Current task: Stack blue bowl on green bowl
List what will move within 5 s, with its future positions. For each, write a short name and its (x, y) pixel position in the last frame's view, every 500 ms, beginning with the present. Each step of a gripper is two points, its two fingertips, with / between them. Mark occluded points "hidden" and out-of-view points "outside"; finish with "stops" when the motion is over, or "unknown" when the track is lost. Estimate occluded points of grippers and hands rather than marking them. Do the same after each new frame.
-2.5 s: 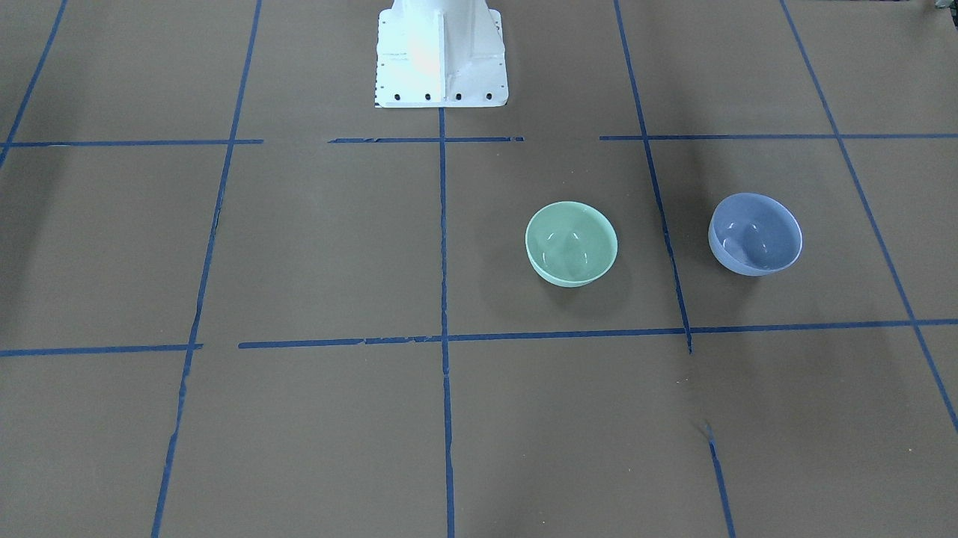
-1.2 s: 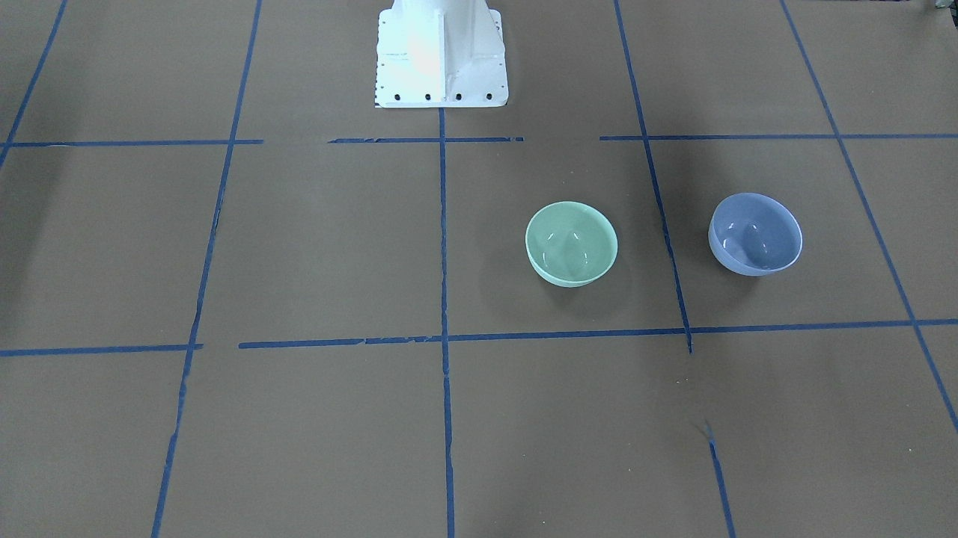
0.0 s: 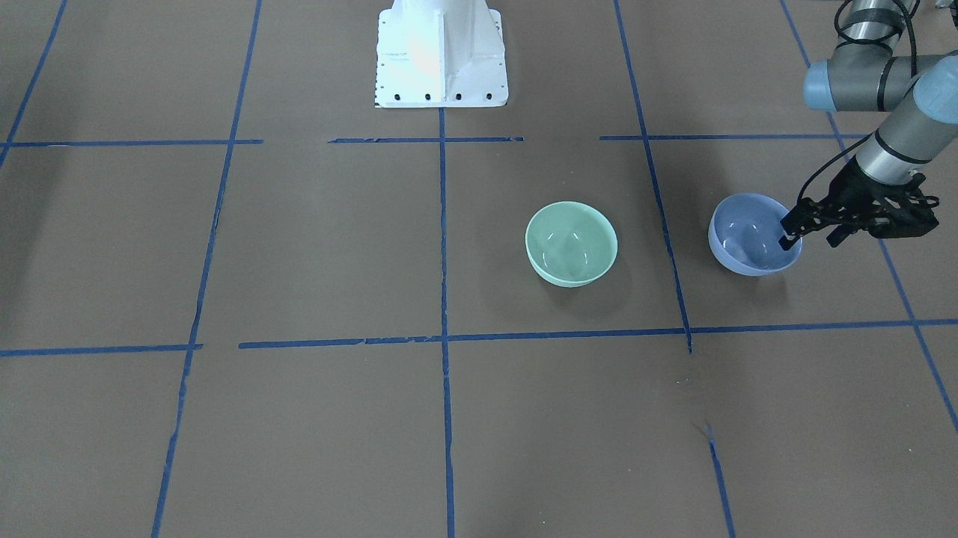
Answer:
blue bowl: (754, 235) (754, 235) (754, 226) (752, 212) (759, 190) (779, 159) (798, 128) (715, 155) (624, 187) (592, 208) (581, 225)
robot's left gripper: (827, 243)/(782, 245) (819, 240)/(775, 241) (812, 237)/(774, 237) (792, 233)/(790, 233) (786, 187)/(784, 187) (813, 156)/(811, 156) (840, 135)/(837, 135) (754, 150)/(752, 150) (653, 186)/(651, 186) (622, 214)/(619, 214) (622, 220)/(620, 220)

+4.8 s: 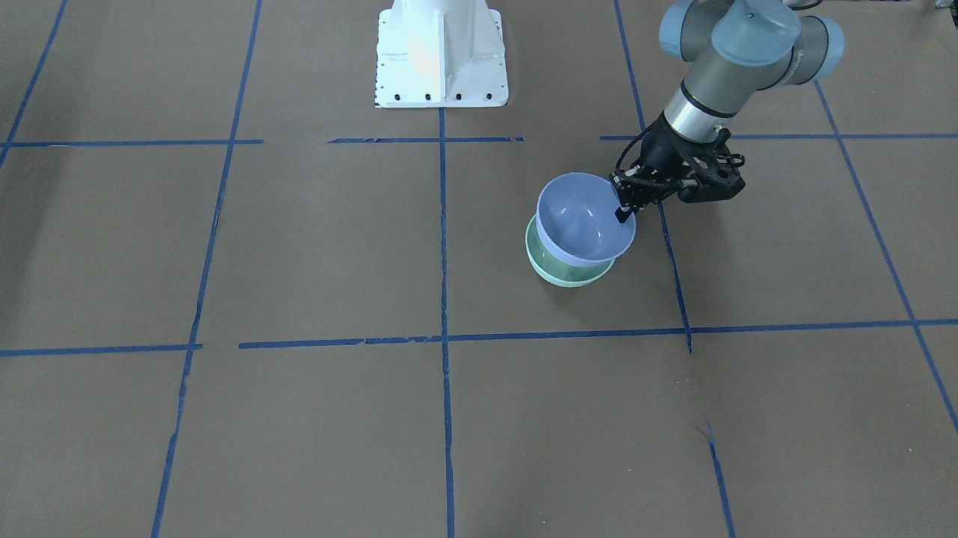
blue bowl: (585, 220) (574, 236) stops
robot's left gripper: (622, 218)/(620, 218) (628, 226)/(613, 228) (645, 220)/(600, 222) (716, 207)/(665, 200) (887, 211)/(823, 193) outside/(931, 196) outside outside stops

